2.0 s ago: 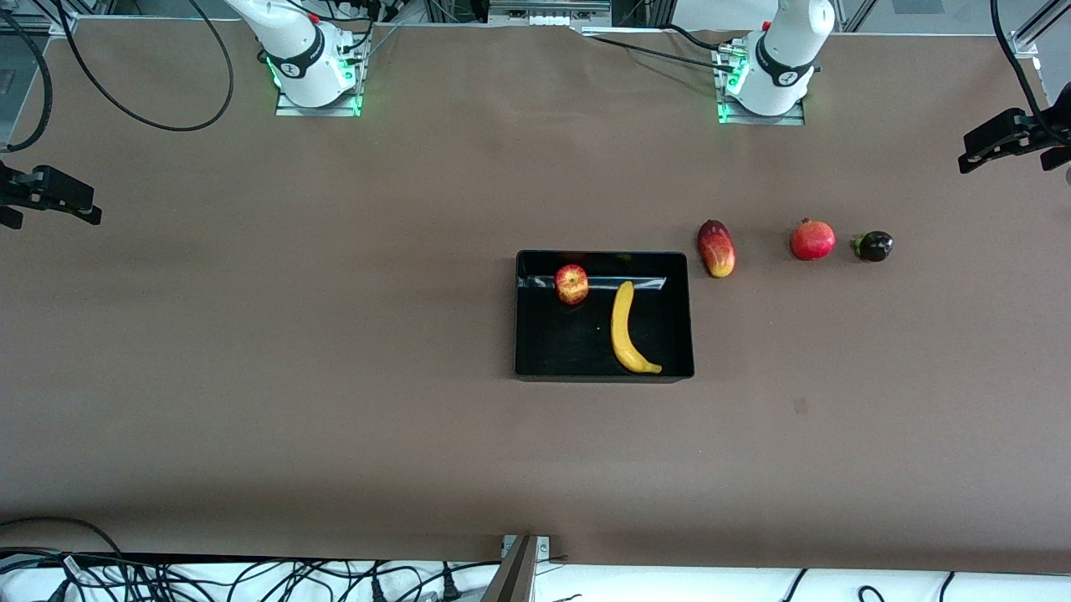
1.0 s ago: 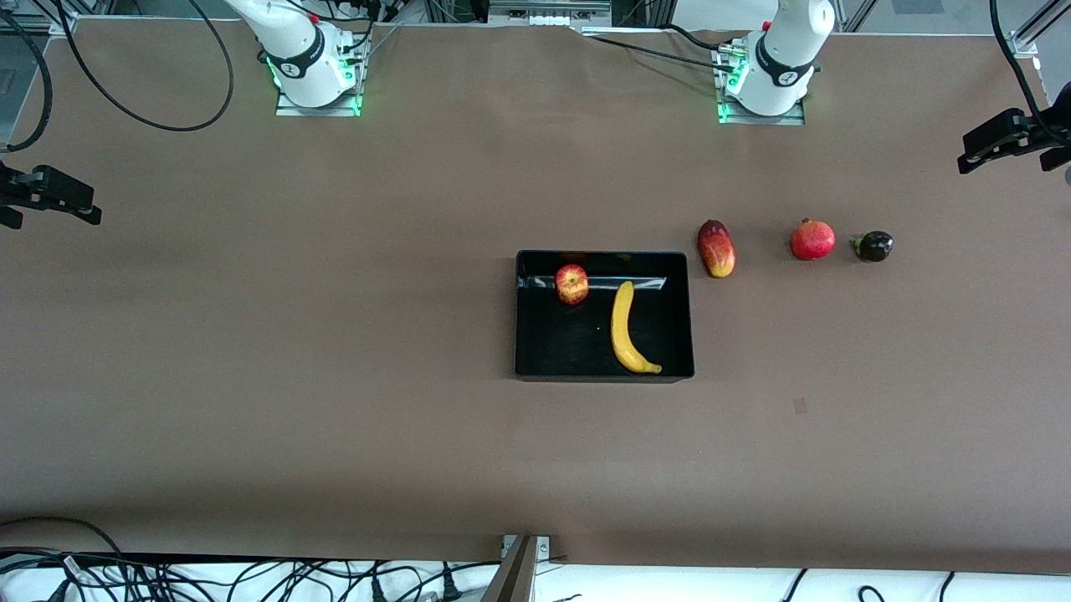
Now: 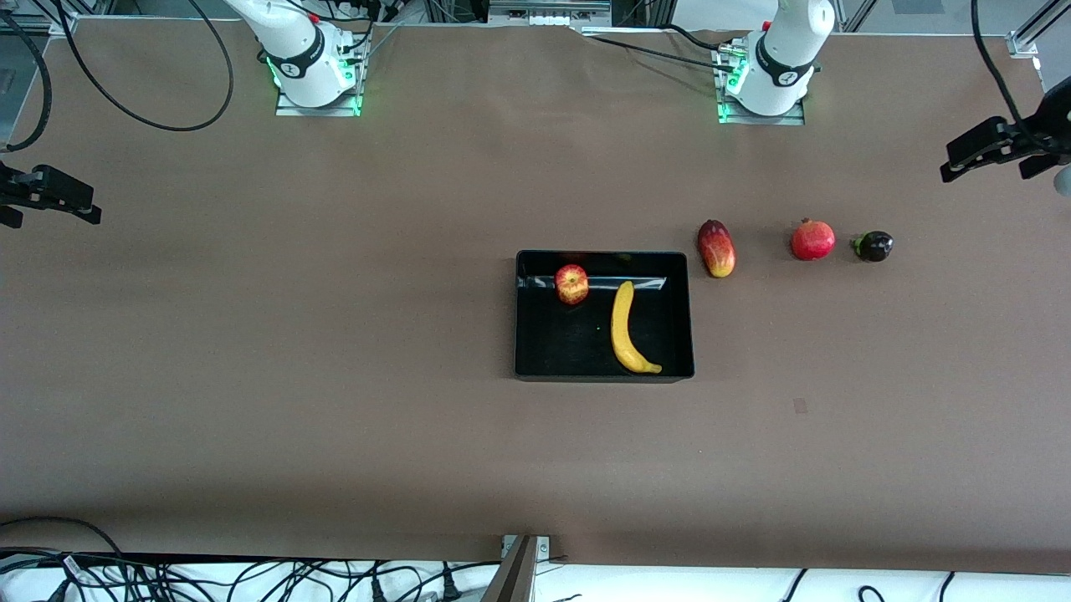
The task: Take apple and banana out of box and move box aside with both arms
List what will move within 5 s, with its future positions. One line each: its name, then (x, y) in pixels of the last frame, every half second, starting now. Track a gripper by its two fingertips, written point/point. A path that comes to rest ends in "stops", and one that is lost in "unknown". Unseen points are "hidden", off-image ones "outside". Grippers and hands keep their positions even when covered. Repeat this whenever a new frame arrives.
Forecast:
red-yellow apple: (572, 284) (572, 284) (572, 284) (572, 284) (572, 284) hidden hidden hidden (648, 301) (777, 332) (798, 365)
robot's left gripper: (943, 177)/(1016, 173) (793, 258)/(852, 239) (661, 320)/(704, 291) (583, 317)/(621, 292) (564, 312)/(602, 289) (549, 302)/(586, 281) (551, 299)/(582, 281) (557, 305)/(582, 290) (631, 314)/(662, 298) (762, 342)/(794, 333) (794, 373)/(825, 368)

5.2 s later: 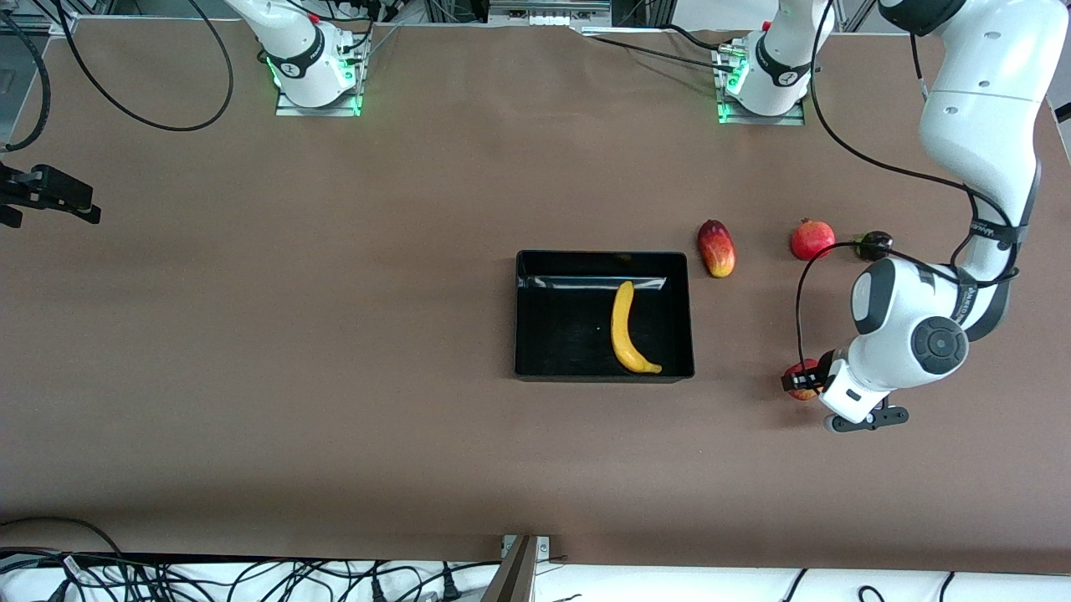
yellow banana: (627, 331) (627, 331) (627, 331) (627, 331) (627, 331) (627, 331) (631, 326) (641, 314) (724, 303) (850, 327) (886, 366)
robot's left gripper: (790, 385)/(820, 380) (794, 392)/(824, 388) (786, 378)/(831, 367) (663, 337)/(708, 318) (599, 334)/(639, 315) (597, 342)/(631, 324) (607, 340)/(621, 333) (624, 333)/(639, 324) (714, 311)/(733, 304) (848, 334)/(867, 332) (857, 377)/(874, 377)
robot's right gripper: (21, 220)/(94, 217) (21, 220)/(94, 217) (21, 220)/(94, 217) (21, 220)/(94, 217) (21, 220)/(94, 217) (21, 220)/(94, 217) (21, 220)/(94, 217) (22, 219)/(95, 216) (38, 208)/(107, 204) (109, 208)/(171, 197) (282, 262)/(338, 251)

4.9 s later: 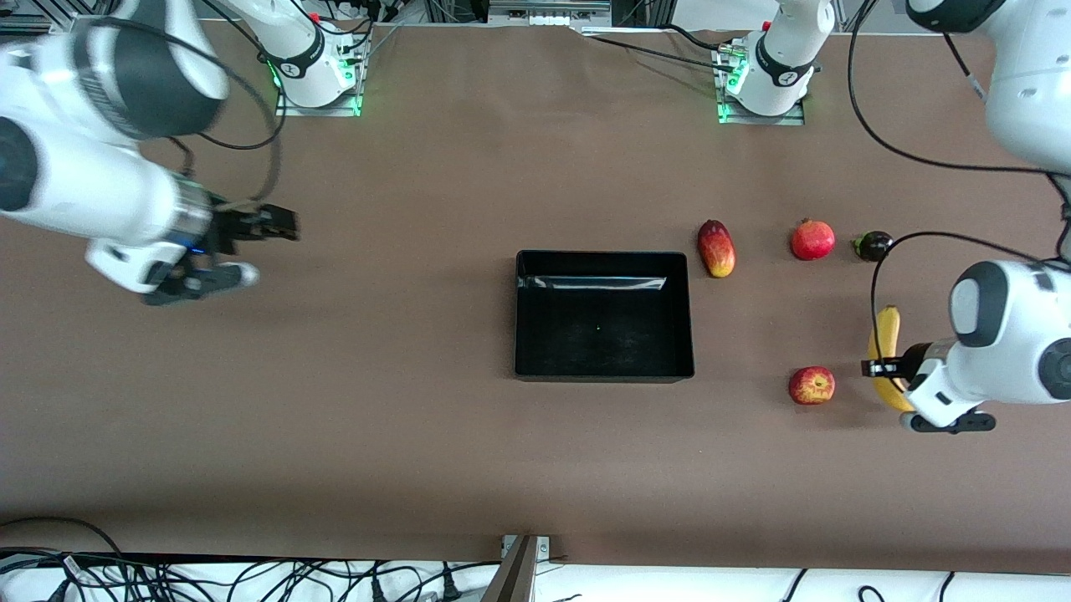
yellow banana: (890, 361) (873, 381) stops
black rectangular box: (604, 316) (604, 316) (604, 316) (604, 317) (583, 326) (494, 352) (359, 329) (318, 307) stops
robot's left gripper: (867, 368)/(884, 367) (847, 391)/(863, 390) (848, 378)/(890, 375) (879, 308)/(941, 303) (903, 213)/(973, 209) (912, 186)/(983, 185) (916, 165)/(988, 164) (915, 164)/(986, 162) (912, 168)/(981, 166) stops
robot's right gripper: (237, 248)/(293, 235) (363, 297)/(416, 294) (459, 309)/(507, 311) (512, 308)/(542, 308) (509, 321)/(512, 321) (405, 333)/(407, 334) (266, 323)/(268, 323) (229, 306)/(231, 306) (236, 299)/(238, 299) (237, 294)/(240, 294) (221, 282)/(251, 280)

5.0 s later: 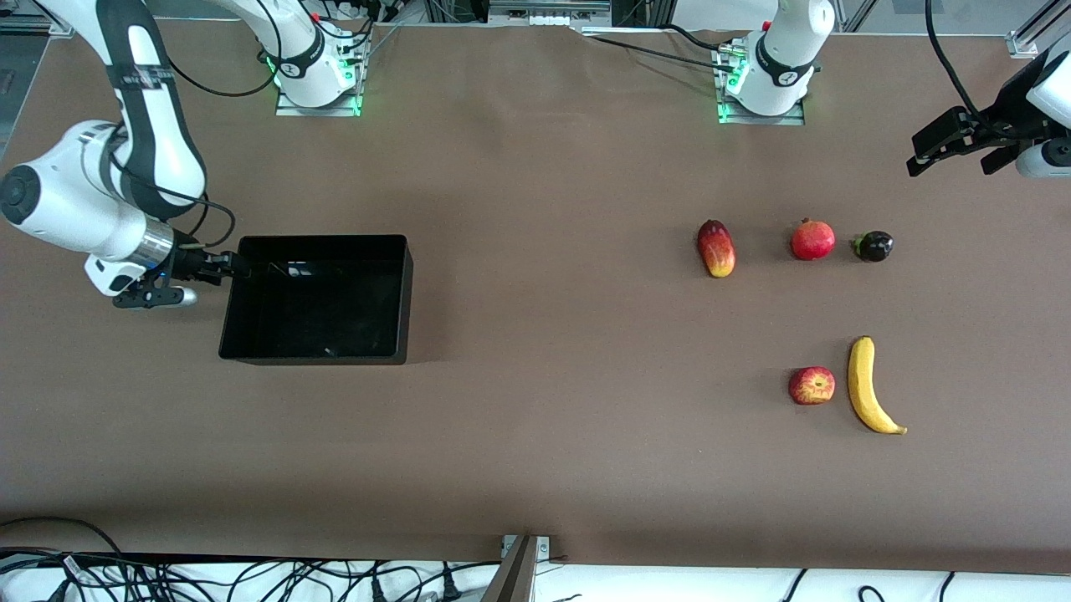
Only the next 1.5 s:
robot's right gripper: (219, 281)/(250, 279) (134, 266)/(187, 255) (47, 221)/(111, 209) (45, 220)/(111, 208)

